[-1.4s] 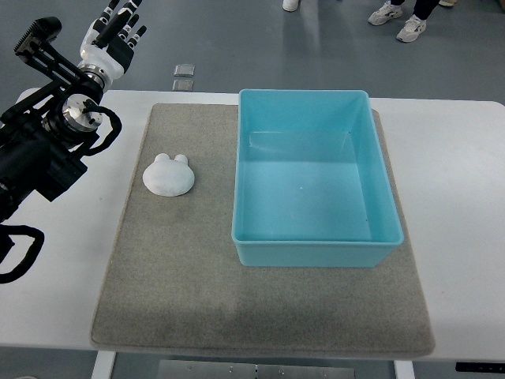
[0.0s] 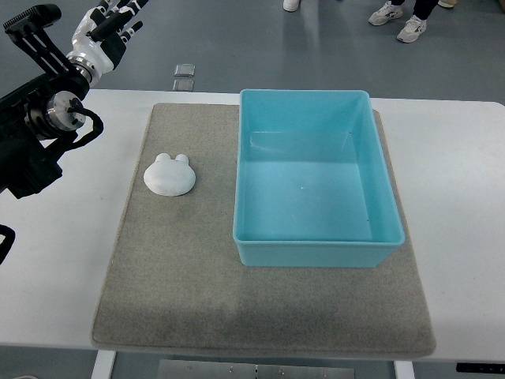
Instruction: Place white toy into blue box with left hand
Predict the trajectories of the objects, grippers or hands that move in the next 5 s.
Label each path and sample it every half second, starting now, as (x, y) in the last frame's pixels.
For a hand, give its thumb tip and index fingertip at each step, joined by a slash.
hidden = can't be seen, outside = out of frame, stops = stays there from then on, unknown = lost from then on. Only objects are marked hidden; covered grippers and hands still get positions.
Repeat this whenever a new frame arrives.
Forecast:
white plush toy: (169, 176) (169, 176) (169, 176) (169, 176) (169, 176) (169, 176) (169, 174) (169, 165) (180, 138) (222, 105) (259, 111)
black and white robot hand: (146, 1)/(113, 0) (161, 48)/(145, 21) (176, 96)/(177, 42) (164, 144)/(186, 90) (152, 183)/(191, 135) (157, 194)/(200, 151) (158, 198)/(198, 159) (166, 177)/(189, 149) (180, 146)/(196, 122) (222, 115)/(237, 89) (248, 117)/(271, 83)

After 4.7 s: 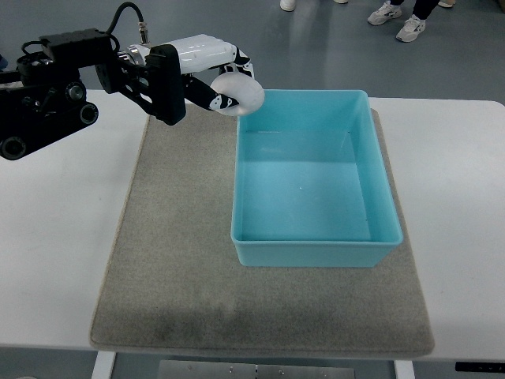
white plush toy: (238, 93) (271, 122) (304, 150) (333, 174) (344, 175) (350, 175) stops
black and white robot hand: (238, 103)/(252, 77) (254, 124)/(281, 86) (271, 144)/(309, 96) (277, 150)/(318, 93) (238, 89)/(241, 35) (215, 51)/(194, 0) outside outside (156, 2)/(135, 0) stops

